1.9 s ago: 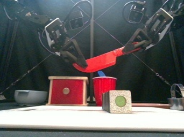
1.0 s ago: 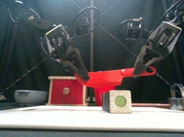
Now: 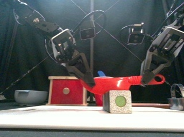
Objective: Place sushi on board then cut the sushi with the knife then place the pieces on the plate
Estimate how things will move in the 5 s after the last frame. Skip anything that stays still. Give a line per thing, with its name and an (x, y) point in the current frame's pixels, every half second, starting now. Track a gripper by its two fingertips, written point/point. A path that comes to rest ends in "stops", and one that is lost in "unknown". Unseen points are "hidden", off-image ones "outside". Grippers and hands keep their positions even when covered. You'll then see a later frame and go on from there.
red plastic knife: (120, 84) (120, 93) (118, 96) (118, 93) (119, 85) (120, 78) (120, 80) (121, 85) (121, 92) (121, 97) (121, 94)
left gripper: (93, 86)/(92, 85) (92, 95)/(91, 94) (92, 99)/(90, 97) (92, 96)/(91, 94) (93, 88)/(91, 87) (93, 80)/(91, 79) (93, 83)/(91, 82) (93, 88)/(91, 87) (93, 95)/(91, 93) (92, 99)/(91, 98) (92, 97)/(90, 95)
right gripper: (143, 84)/(143, 86) (144, 94)/(143, 95) (140, 97)/(140, 98) (141, 93)/(140, 94) (143, 85)/(142, 87) (146, 76)/(145, 79) (147, 80)/(146, 83) (149, 86)/(148, 88) (149, 92)/(148, 94) (149, 99)/(147, 100) (149, 96)/(148, 98)

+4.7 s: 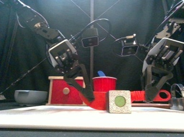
red plastic knife: (121, 99) (121, 92) (122, 84) (122, 77) (123, 79) (124, 80) (124, 80) (123, 78) (123, 82) (123, 88) (124, 93)
left gripper: (92, 101)/(90, 100) (92, 94)/(90, 92) (92, 86)/(90, 85) (92, 79)/(90, 78) (93, 81)/(91, 79) (93, 82)/(91, 81) (93, 83)/(91, 81) (93, 81)/(91, 80) (92, 85)/(90, 84) (91, 91)/(90, 89) (91, 96)/(89, 94)
right gripper: (148, 101)/(147, 102) (150, 94)/(148, 95) (151, 86)/(149, 88) (152, 78)/(151, 81) (153, 80)/(151, 82) (154, 81)/(152, 84) (154, 80)/(152, 83) (153, 77)/(151, 80) (153, 81)/(152, 84) (154, 88)/(152, 90) (154, 94)/(153, 96)

